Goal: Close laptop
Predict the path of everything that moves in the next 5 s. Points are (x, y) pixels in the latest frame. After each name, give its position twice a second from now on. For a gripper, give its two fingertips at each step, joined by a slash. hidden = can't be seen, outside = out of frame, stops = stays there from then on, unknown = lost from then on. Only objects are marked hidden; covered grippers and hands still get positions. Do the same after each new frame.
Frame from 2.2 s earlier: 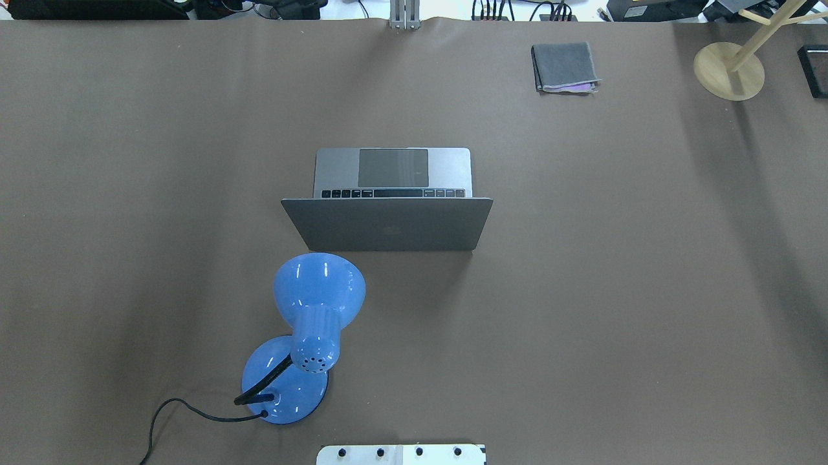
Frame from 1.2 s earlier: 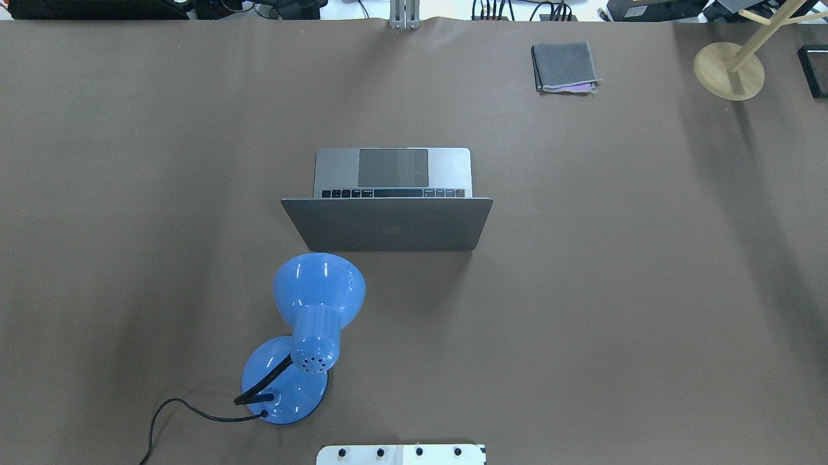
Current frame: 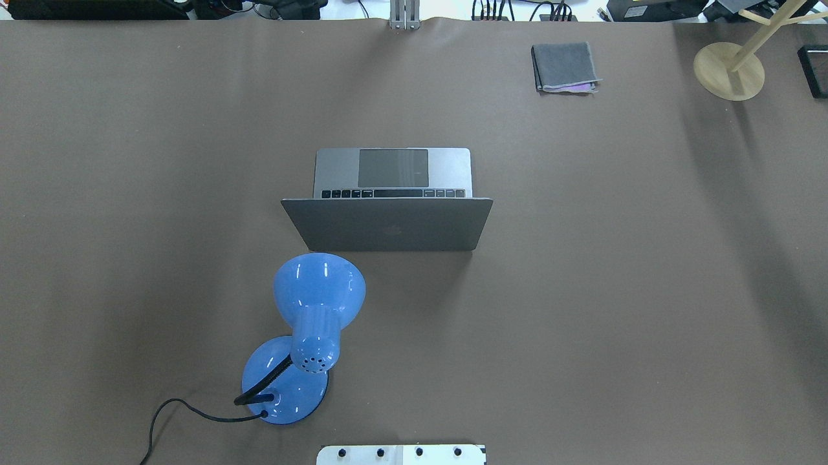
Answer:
robot's left gripper: outside outside (136, 144)/(184, 126) (223, 183)/(265, 169) (255, 199)/(268, 196) (278, 221)/(278, 221) (296, 239)/(296, 239) (307, 236)/(307, 236) (313, 234)/(313, 234) (327, 222)/(327, 222) (337, 202)/(337, 202)
robot's right gripper: outside (808, 110)/outside (717, 118)/(760, 128) (649, 169)/(681, 177) (625, 225)/(641, 228) (605, 262)/(605, 262) (536, 273)/(536, 273) (497, 250)/(497, 250) (487, 225)/(487, 225) (487, 200)/(487, 200) (472, 169)/(472, 169)

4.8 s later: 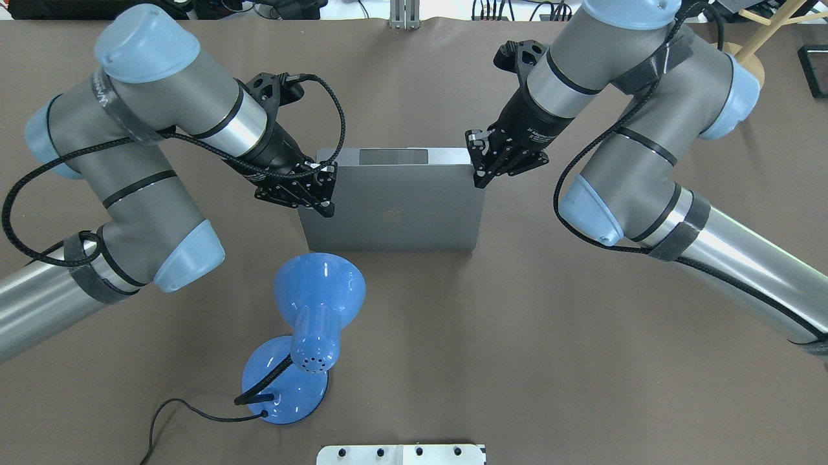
robot's left gripper: (331, 212)/(331, 212) (345, 186)/(345, 186) (341, 167)/(341, 167) (346, 150)/(346, 150) (345, 144)/(345, 144) (347, 149)/(347, 149) (350, 149)/(350, 149) (333, 129)/(341, 128) (198, 82)/(237, 76) outside/(44, 59) outside
robot's right gripper: (478, 183)/(478, 183) (467, 155)/(467, 155) (446, 130)/(446, 130) (439, 120)/(439, 120) (433, 141)/(433, 141) (431, 161)/(431, 161) (430, 130)/(430, 130) (454, 92)/(473, 97) (556, 62)/(600, 68) (720, 48)/(766, 43) (819, 103)/outside

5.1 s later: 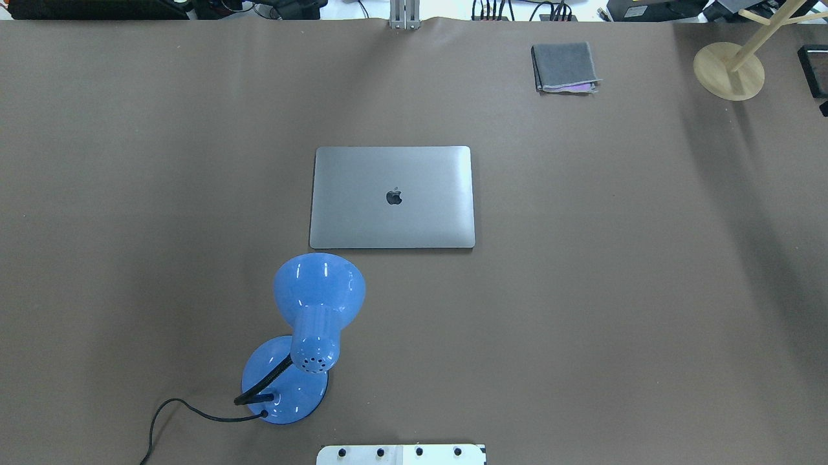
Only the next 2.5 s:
robot's right gripper: (823, 108)/outside outside outside outside outside outside

